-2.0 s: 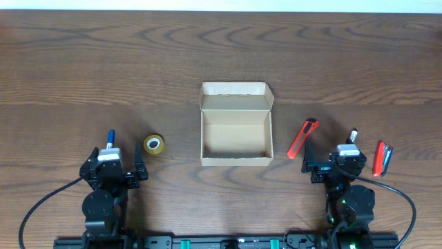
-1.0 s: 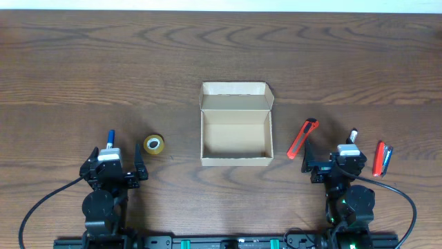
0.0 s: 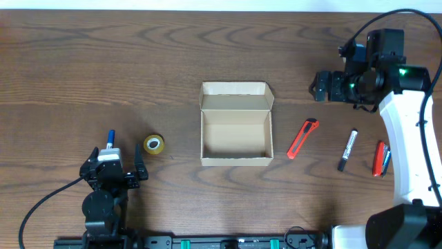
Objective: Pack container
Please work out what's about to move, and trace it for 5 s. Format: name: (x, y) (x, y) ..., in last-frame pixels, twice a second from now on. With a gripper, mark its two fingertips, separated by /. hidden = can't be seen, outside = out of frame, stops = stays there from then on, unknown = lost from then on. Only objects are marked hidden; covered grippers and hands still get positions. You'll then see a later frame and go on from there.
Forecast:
red utility knife: (303, 138) (303, 138) (303, 138) (303, 138) (303, 139) (307, 142) (307, 140) (306, 136) (303, 108) (269, 120) (244, 123)
robot's right gripper: (311, 89)/(344, 92) (293, 114)/(323, 125) (277, 134)/(307, 147) (288, 132)/(317, 147) (290, 140)/(315, 156) (303, 147)/(303, 147) (303, 145)/(303, 145) (302, 141)/(302, 141) (302, 112)/(302, 112) (274, 129)/(274, 129) (246, 124)/(246, 124)

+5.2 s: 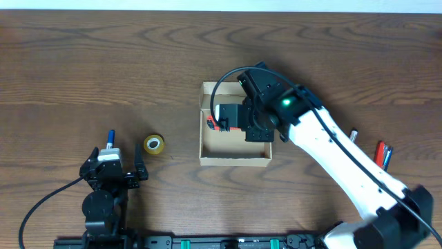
red utility knife: (235, 124) (232, 133) stops
black marker: (348, 149) (348, 149) (348, 149) (348, 149) (348, 149) (348, 149) (348, 149) (349, 149) (346, 146) hidden (242, 129)
robot's right gripper: (246, 125)/(246, 125) (241, 136)/(241, 136) (239, 142)/(240, 133) (242, 128)/(251, 112) (314, 85)/(351, 80) (343, 119)/(375, 136) (341, 137)/(368, 156) (340, 146)/(357, 158) (348, 150)/(348, 150) (320, 100)/(320, 100) (245, 129)/(245, 129)

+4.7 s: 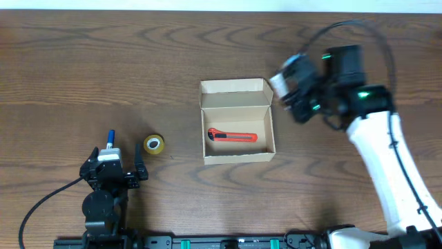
black marker: hidden (242, 129) (243, 140) (243, 146) stops
robot's right gripper: (282, 100)/(282, 100) (244, 131)/(244, 131) (242, 140)/(242, 140) (245, 150)/(245, 141) (237, 114)/(243, 99) (368, 84)/(389, 91) (366, 132)/(395, 153) (354, 145)/(382, 166) (375, 149)/(400, 174) (372, 152)/(394, 174) (374, 155)/(390, 172)

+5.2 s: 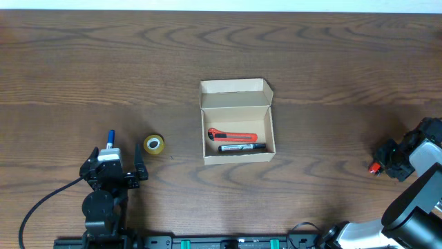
red stapler: (383, 160) (364, 135) (311, 71) (254, 114) (246, 131) (241, 141) stops
robot's left gripper: (99, 148)/(136, 145) (99, 148)/(136, 145) (99, 148)/(136, 145) (99, 148)/(136, 145) (99, 148)/(136, 145) (99, 148)/(136, 145) (99, 148)/(136, 145) (100, 147)/(138, 145) (93, 129)/(136, 130) (115, 118)/(151, 117) (141, 132)/(173, 132)
robot's right gripper: (379, 160)/(385, 166) (361, 151)/(362, 152) (295, 78)/(296, 78) (247, 117)/(247, 115) (242, 134)/(242, 132) (241, 149)/(239, 125) (243, 129)/(250, 92) (313, 92)/(350, 83) (321, 95)/(356, 94) stops

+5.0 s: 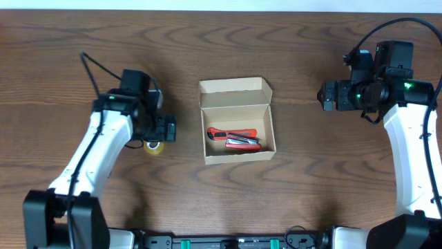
yellow tape roll: (154, 144) (154, 144) (154, 144) (154, 147) (159, 150) (172, 138) (195, 87) hidden hidden hidden hidden
robot's left gripper: (142, 133)/(174, 133) (149, 135)/(179, 137) (151, 138)/(181, 140) (159, 143)/(188, 148) (163, 150)/(182, 153) (174, 147)/(175, 147) (222, 103)/(223, 104) (249, 139)/(249, 141) (237, 138)/(238, 141) (230, 132)/(235, 152) (201, 89)/(220, 120)

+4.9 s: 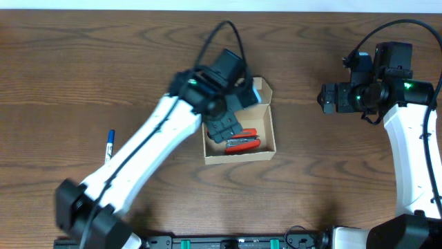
blue marker: (108, 154) (108, 154) (108, 154) (108, 154) (108, 154) (108, 154) (108, 154) (108, 154) (108, 154) (123, 154) (177, 129)
robot's left gripper: (217, 97)/(231, 129) (87, 97)/(126, 99) (84, 141)/(121, 134) (100, 147)/(132, 141) (101, 150)/(131, 142) (107, 155)/(136, 147) (108, 154)/(135, 147) (100, 154)/(130, 149) (102, 153)/(118, 151) (117, 153)/(118, 152) (191, 121)/(192, 121)

